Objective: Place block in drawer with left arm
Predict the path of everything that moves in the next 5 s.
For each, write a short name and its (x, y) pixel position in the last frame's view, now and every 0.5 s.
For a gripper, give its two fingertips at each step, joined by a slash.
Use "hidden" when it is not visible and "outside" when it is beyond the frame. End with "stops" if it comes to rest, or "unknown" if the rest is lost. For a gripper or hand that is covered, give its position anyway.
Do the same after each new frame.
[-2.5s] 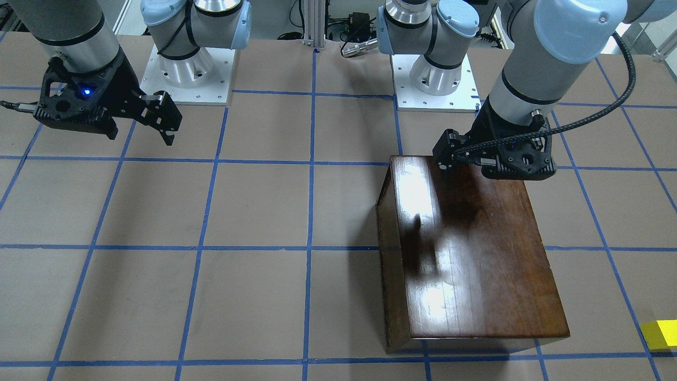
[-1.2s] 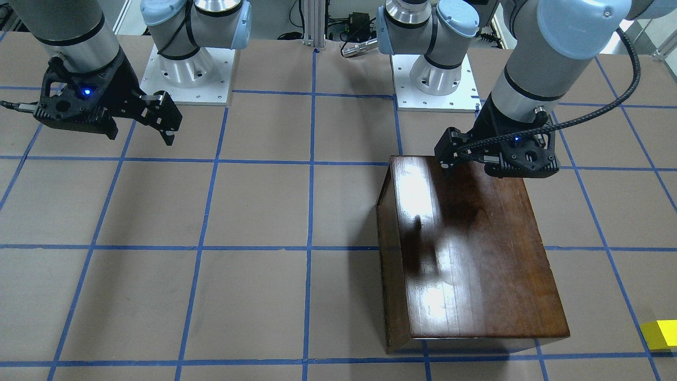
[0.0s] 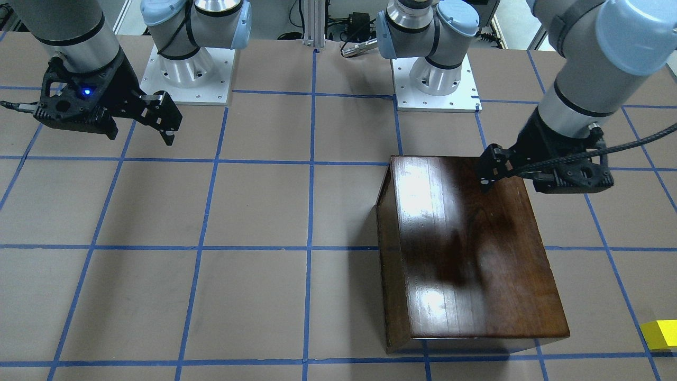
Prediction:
robot's left gripper: (532, 188)/(483, 189) (596, 198)/(549, 196) (626, 222)/(582, 217) (606, 242)/(567, 235) (587, 251)/(552, 243) (574, 258)/(542, 249) (568, 261)/(537, 252) (565, 262)/(534, 253) (564, 263)/(534, 255) (567, 264)/(536, 255) (572, 266)/(540, 255)

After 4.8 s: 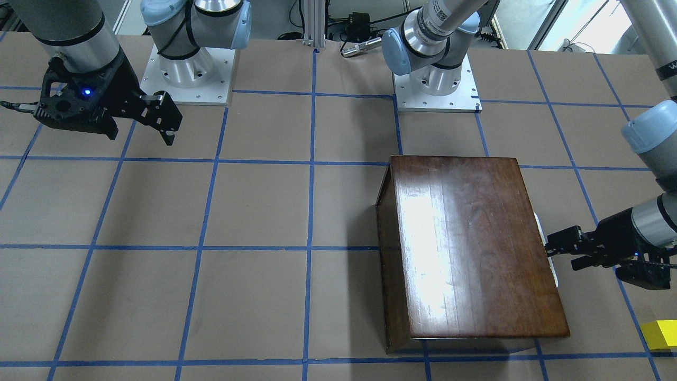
wooden drawer with metal handle: (477, 253) (481, 253) (486, 253) (494, 253) (502, 253) (510, 253) (519, 253) (526, 253) (530, 253) stops
robot's left gripper: (570, 265)/(539, 255) (575, 266)/(542, 254) (585, 268)/(551, 255) (594, 269)/(560, 255) (606, 270)/(570, 256) (613, 269)/(576, 255) (624, 271)/(588, 257) (630, 273)/(593, 258) (636, 277)/(598, 261) (640, 275)/(602, 259) (645, 273)/(606, 257)

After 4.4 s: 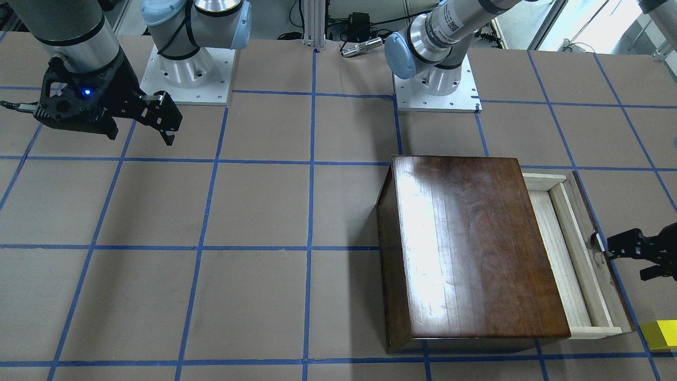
robot's left gripper: (640, 275)/(601, 259) (643, 273)/(605, 258) (651, 271)/(612, 255) outside/(645, 256) outside/(676, 276) outside/(676, 305) outside/(667, 320) outside/(656, 328) outside/(652, 334) outside/(661, 339) outside

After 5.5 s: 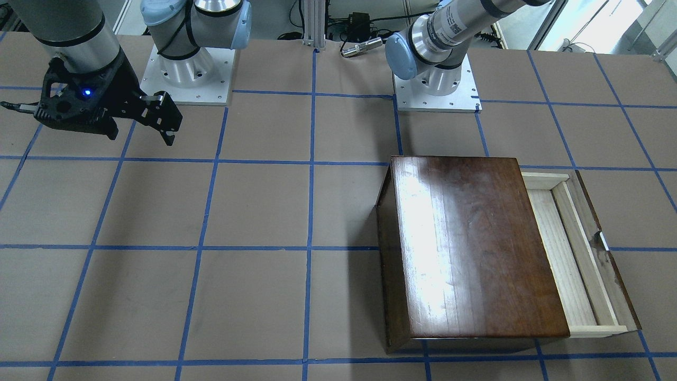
yellow block: hidden (619, 248) (602, 251) (576, 257) (566, 259) stops
robot's left gripper: outside (665, 252)/(640, 253) (600, 254)/(578, 255) (578, 263)/(557, 263) (573, 261)/(551, 261) (591, 255)/(553, 256) (612, 237)/(571, 237) (602, 222)/(554, 223) (535, 198)/(485, 199) (497, 179)/(448, 179) (485, 173)/(436, 171)

